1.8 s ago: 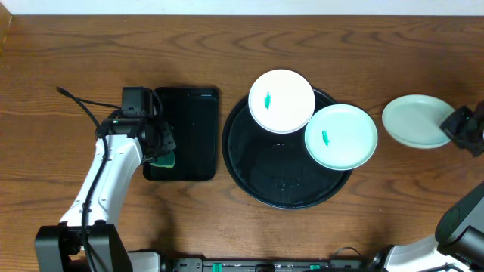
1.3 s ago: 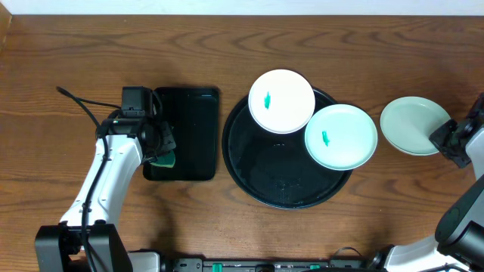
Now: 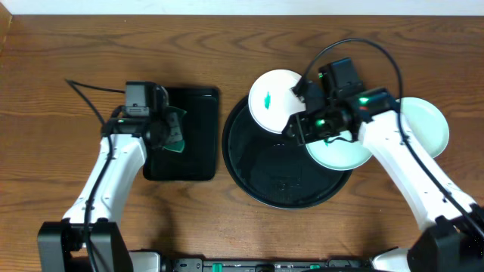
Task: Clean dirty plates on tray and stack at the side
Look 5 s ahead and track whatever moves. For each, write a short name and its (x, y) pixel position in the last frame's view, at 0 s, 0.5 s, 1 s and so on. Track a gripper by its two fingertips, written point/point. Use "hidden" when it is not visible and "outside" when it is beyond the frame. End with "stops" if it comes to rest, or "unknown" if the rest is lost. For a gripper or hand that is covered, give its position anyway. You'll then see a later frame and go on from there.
green sponge: (173, 130) (194, 140) (199, 141) (201, 142) (203, 143) (205, 142) (202, 137) (204, 142) (204, 142) (203, 141) (197, 138)
robot's left gripper: (170, 127)/(172, 127) (193, 137)/(194, 137) (197, 138)/(199, 138) (199, 139)/(201, 139) (204, 140)/(205, 140) (207, 140)/(208, 140) (197, 131)/(198, 131) (204, 138)/(205, 138) (213, 140)/(215, 140) (209, 141)/(210, 141) (195, 130)/(197, 130)
robot's right gripper: (284, 135)/(294, 133) (280, 139)/(293, 136) (283, 141)/(295, 138) (283, 141)/(296, 139) (284, 141)/(296, 139) (284, 141)/(297, 138) (284, 142)/(298, 139) (285, 142)/(299, 139) (285, 142)/(299, 139) (276, 143)/(307, 137) (295, 129)/(318, 127)

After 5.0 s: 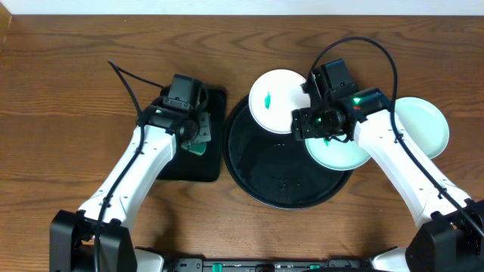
mint green plate: (341, 137) (341, 137) (340, 137) (338, 137) (338, 137) (338, 137) (338, 137) (334, 142) (319, 154) (308, 159) (304, 162)
robot's right gripper: (295, 129)/(318, 127) (371, 136)/(387, 139) (363, 148)/(374, 150) (368, 158)/(368, 158) (362, 126)/(389, 131) (369, 132)/(383, 134) (366, 138)/(377, 140) (372, 145)/(372, 145) (353, 158)/(353, 158) (340, 179)/(340, 179) (337, 167)/(341, 168)

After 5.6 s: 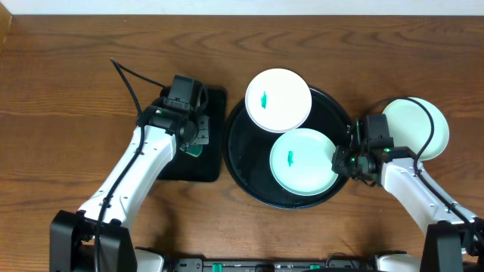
mint green plate: (305, 162) (304, 162) (298, 163) (293, 165) (291, 165) stops
green sponge: (193, 140) (193, 139) (203, 132) (227, 128) (245, 140) (264, 151) (271, 156) (271, 156) (271, 156) (272, 157) (278, 158)
robot's left gripper: (192, 130)/(194, 130) (193, 131)/(194, 131) (189, 123)/(191, 123) (248, 132)/(250, 132) (270, 144)/(272, 144) (270, 146)/(271, 146) (271, 149)/(272, 150) (271, 150)/(273, 150) (272, 150)/(273, 150) (271, 151)/(273, 151) (275, 155)/(277, 155)
robot's right gripper: (334, 162)/(340, 164) (335, 165)/(335, 165) (326, 163)/(326, 163) (324, 164)/(324, 164) (319, 166)/(319, 166) stops

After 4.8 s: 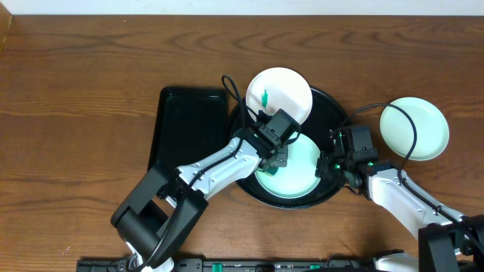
green sponge: (273, 158) (285, 158) (286, 143) (271, 152) (270, 157) (273, 159) (296, 165) (278, 156) (270, 157) (281, 161) (288, 163)
robot's left gripper: (273, 153)/(274, 154) (290, 157)/(291, 157) (286, 141)/(288, 141) (272, 153)/(274, 153) (270, 155)/(271, 155) (278, 159)/(279, 159) (300, 166)/(302, 166) (280, 153)/(281, 153) (271, 154)/(272, 154) (285, 159)/(286, 159) (292, 162)/(293, 162)

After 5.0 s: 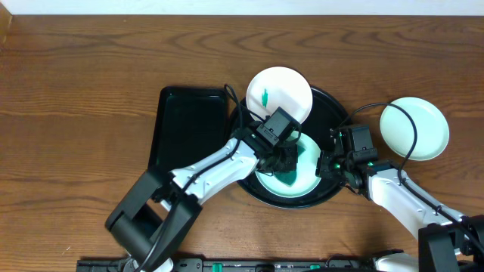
mint green plate: (288, 164) (288, 164) (288, 164) (288, 164) (288, 164) (293, 168) (292, 157) (288, 125) (251, 99) (217, 93) (198, 89)
green sponge: (288, 163) (259, 145) (188, 150) (160, 152) (161, 154) (161, 153) (167, 150) (166, 144) stops
robot's left gripper: (292, 162)/(293, 162) (262, 142)/(263, 142) (186, 145)/(187, 144) (155, 146)/(156, 146) (157, 150)/(158, 150) (156, 149)/(158, 148) (164, 145)/(166, 144) (164, 138)/(165, 138) stops
robot's right gripper: (319, 163)/(319, 163) (318, 163)/(320, 163) (318, 163)/(320, 164) (318, 164)/(320, 165) (320, 166)/(320, 166) (326, 169)/(326, 169) (325, 161)/(325, 161) (321, 131)/(321, 131) (285, 95)/(285, 95) (245, 92)/(245, 92) (239, 89)/(239, 89)

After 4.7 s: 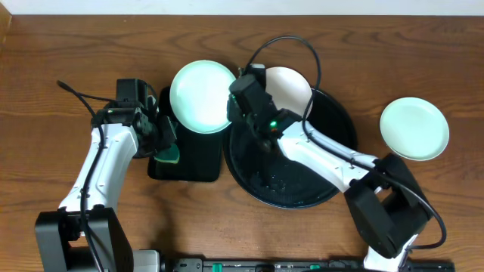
mint green plate: (204, 97) (194, 83) (185, 70) (183, 64) (185, 63) (186, 64) (193, 75) (208, 83) (241, 78) (307, 95) (373, 112)
robot's right gripper: (239, 95)/(239, 95) (238, 82)/(238, 82) (223, 61)/(223, 61) (211, 55)/(211, 55) (210, 55)/(210, 55) (211, 55)/(211, 55) (218, 67)/(218, 67) (234, 77)/(234, 77) (281, 61)/(281, 61) (350, 77)/(350, 77) (421, 127)/(421, 127)

